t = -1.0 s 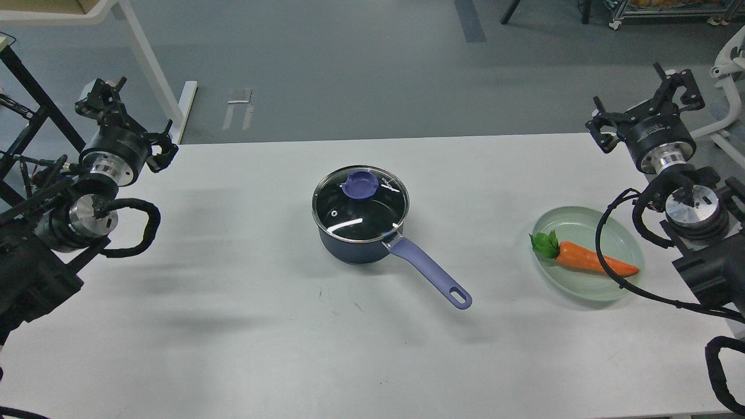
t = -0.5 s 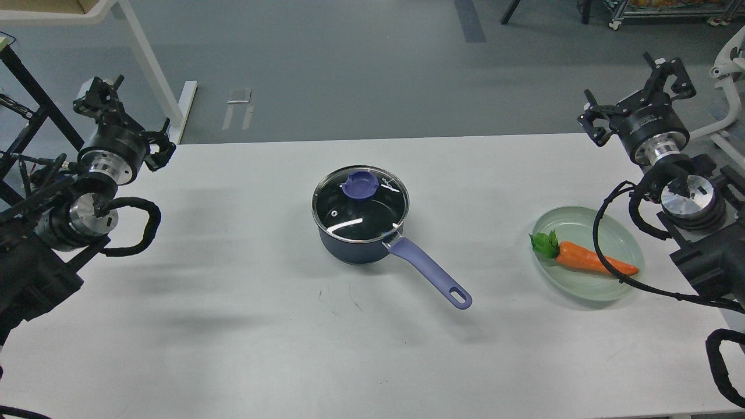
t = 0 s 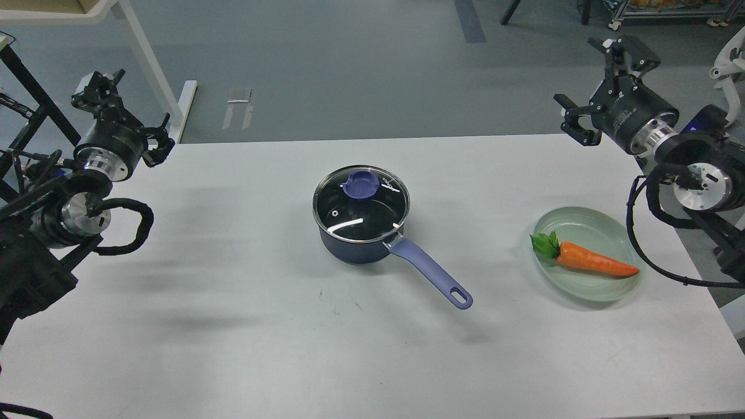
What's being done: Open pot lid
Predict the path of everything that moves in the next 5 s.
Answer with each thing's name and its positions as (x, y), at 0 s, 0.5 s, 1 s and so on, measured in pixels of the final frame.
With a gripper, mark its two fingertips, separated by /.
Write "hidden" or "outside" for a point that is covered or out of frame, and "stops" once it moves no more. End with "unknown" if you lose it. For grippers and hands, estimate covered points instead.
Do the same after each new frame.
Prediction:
robot's left gripper: (122, 73)/(163, 113) (125, 67)/(166, 107) (126, 57)/(168, 98) (107, 42)/(152, 84) (94, 39)/(139, 82) (106, 39)/(150, 83) (225, 19)/(234, 67) (375, 124)/(342, 106) (367, 192)/(338, 161) (374, 204)/(346, 172) (373, 205)/(355, 183)
robot's right gripper: (594, 38)/(562, 90) (511, 80)/(527, 116) (415, 203)/(453, 187) (421, 280)/(448, 259) (410, 281)/(427, 269) (419, 278)/(428, 272) (426, 273)/(434, 267) (426, 273)/(434, 267) (425, 275)/(433, 269) stops

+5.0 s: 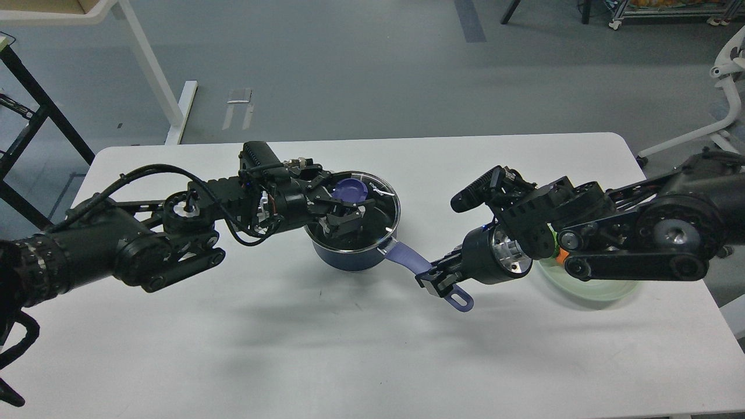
glass lid with blue knob: (352, 211) (343, 208) (211, 174) (169, 252) (173, 254) (175, 259) stops
robot's left gripper: (373, 204)/(356, 183) (371, 196)/(357, 180) (240, 147)/(223, 132) (185, 236)/(168, 223) (191, 243)/(169, 229) (191, 253)/(158, 231) (168, 182)/(128, 176) (128, 86)/(102, 111) (100, 66)/(118, 112) (108, 75)/(151, 115) (131, 66)/(179, 102)
robot's right gripper: (421, 278)/(429, 272) (421, 276)/(429, 270) (422, 276)/(430, 270) (421, 276)/(429, 270) (424, 275)/(432, 269) (424, 276)/(432, 269) (415, 284)/(446, 260) (420, 112)/(457, 125) outside/(543, 50) (613, 27)/(566, 71) (609, 64)/(556, 93)

